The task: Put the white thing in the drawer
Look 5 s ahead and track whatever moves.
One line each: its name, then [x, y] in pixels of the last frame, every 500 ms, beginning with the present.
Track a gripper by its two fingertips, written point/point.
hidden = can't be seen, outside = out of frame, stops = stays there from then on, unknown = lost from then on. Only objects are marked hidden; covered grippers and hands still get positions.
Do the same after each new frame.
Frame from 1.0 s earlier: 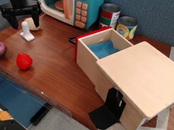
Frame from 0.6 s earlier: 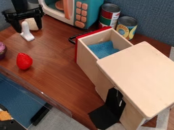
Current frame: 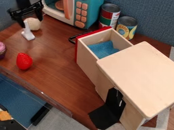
white plastic piece with handle: [28, 32] [30, 29] [35, 24] [40, 19] [58, 9] [79, 4] [89, 9] [103, 30] [117, 51] stops
black robot gripper: [24, 28]/[41, 21] [25, 26]/[41, 20] [30, 21]/[42, 17] [35, 16]/[43, 13] [43, 8]/[51, 5] outside outside outside [113, 51]/[123, 50] [114, 53]/[126, 51] outside

